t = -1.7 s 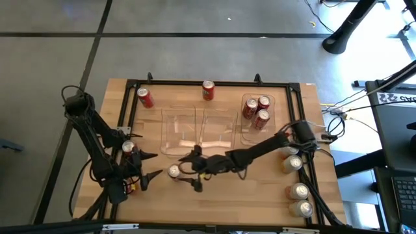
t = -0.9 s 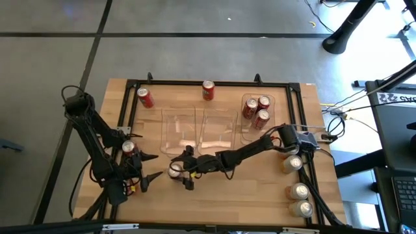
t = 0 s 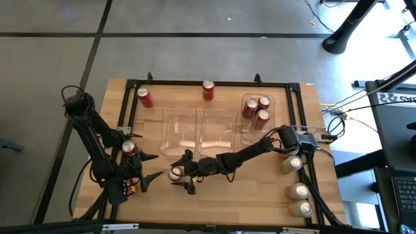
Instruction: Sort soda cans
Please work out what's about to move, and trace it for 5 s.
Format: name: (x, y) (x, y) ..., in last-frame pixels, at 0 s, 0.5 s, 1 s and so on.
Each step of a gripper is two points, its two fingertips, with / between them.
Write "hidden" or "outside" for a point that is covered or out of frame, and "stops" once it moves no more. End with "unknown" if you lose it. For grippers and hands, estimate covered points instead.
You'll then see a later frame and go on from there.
red soda can: (177, 174) (177, 174) (177, 174) (176, 174) (177, 174) (178, 173) (180, 173) (198, 170) (219, 162) (243, 139) (255, 124)
robot's left gripper: (159, 158)/(163, 172) (159, 157)/(163, 172) (159, 157)/(163, 172) (159, 157)/(163, 172) (161, 166)/(165, 180) (170, 166)/(174, 180) (174, 168)/(178, 182) (173, 169)/(177, 184) (173, 169)/(177, 183) (174, 167)/(178, 181) (174, 166)/(179, 180)
robot's right gripper: (171, 183)/(171, 166) (173, 183)/(172, 166) (178, 182)/(177, 164) (181, 183)/(182, 166) (177, 183)/(179, 166) (175, 182)/(178, 165) (175, 179)/(177, 166) (184, 185)/(185, 170) (214, 164)/(220, 150) (243, 133)/(254, 124) (250, 122)/(261, 115)

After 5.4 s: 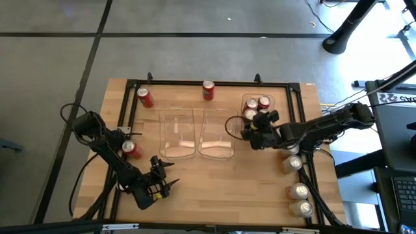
robot's left gripper: (175, 165)/(180, 179) (175, 165)/(180, 179) (175, 165)/(180, 179) (175, 165)/(180, 179) (175, 165)/(180, 179) (178, 160)/(182, 175) (184, 125)/(190, 139) (190, 89)/(198, 100) (205, 74)/(213, 85) (206, 73)/(214, 83) (205, 81)/(213, 89)
robot's right gripper: (244, 118)/(254, 111) (243, 118)/(254, 112) (243, 118)/(255, 112) (243, 119)/(255, 113) (234, 119)/(245, 110) (229, 128)/(238, 117) (226, 129)/(234, 116) (231, 135)/(237, 122) (233, 137)/(237, 124) stops

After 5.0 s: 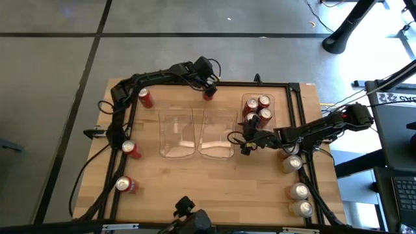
red soda can: (208, 90) (209, 91) (211, 91) (208, 87) (191, 98) (185, 107) (180, 116) (183, 114) (185, 112) (187, 110) (189, 110)
clear plastic tray: (177, 133) (177, 133) (177, 133) (177, 133) (177, 133) (177, 133) (177, 133) (178, 127) (179, 124) stops
robot's left gripper: (205, 81)/(213, 89) (205, 83)/(213, 92) (208, 85)/(214, 93) (207, 80)/(213, 90) (186, 90)/(194, 101) (172, 105)/(181, 115) (174, 113)/(184, 120) (179, 108)/(188, 116) (182, 104)/(189, 113) (188, 104)/(193, 114) (187, 104)/(194, 113)

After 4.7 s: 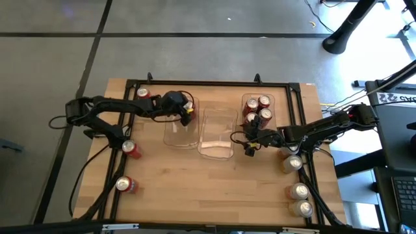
robot's left gripper: (187, 104)/(193, 114) (187, 104)/(193, 113) (186, 101)/(194, 110) (181, 99)/(190, 109) (153, 88)/(167, 97) (137, 86)/(152, 92) (135, 88)/(149, 95) (136, 88)/(151, 94) (139, 91)/(152, 98) (141, 94)/(152, 101) (143, 91)/(153, 98)

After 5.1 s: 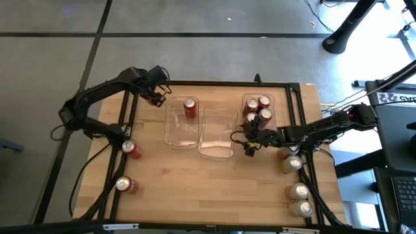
red soda can: (150, 96) (163, 96) (175, 104) (181, 110) (181, 112) (181, 111) (177, 110) stops
robot's left gripper: (144, 90)/(154, 98) (155, 88)/(164, 98) (169, 94)/(176, 106) (174, 100)/(180, 112) (174, 103)/(180, 114) (173, 102)/(180, 114) (172, 98)/(180, 110) (163, 103)/(171, 116) (156, 121)/(164, 135) (146, 148)/(156, 161) (134, 163)/(143, 177)

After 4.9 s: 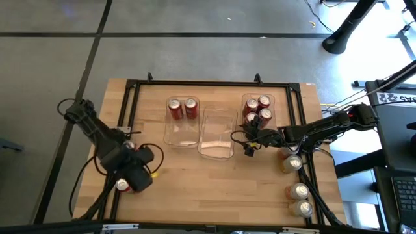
red soda can: (127, 185) (127, 185) (127, 185) (130, 183) (143, 172) (157, 162) (170, 140) (175, 122) stops
robot's left gripper: (136, 161)/(145, 176) (122, 172)/(131, 186) (119, 177)/(128, 190) (121, 179)/(130, 192) (120, 183)/(129, 192) (142, 163)/(150, 174) (162, 134)/(170, 144) (166, 113)/(173, 123) (171, 115)/(176, 126) stops

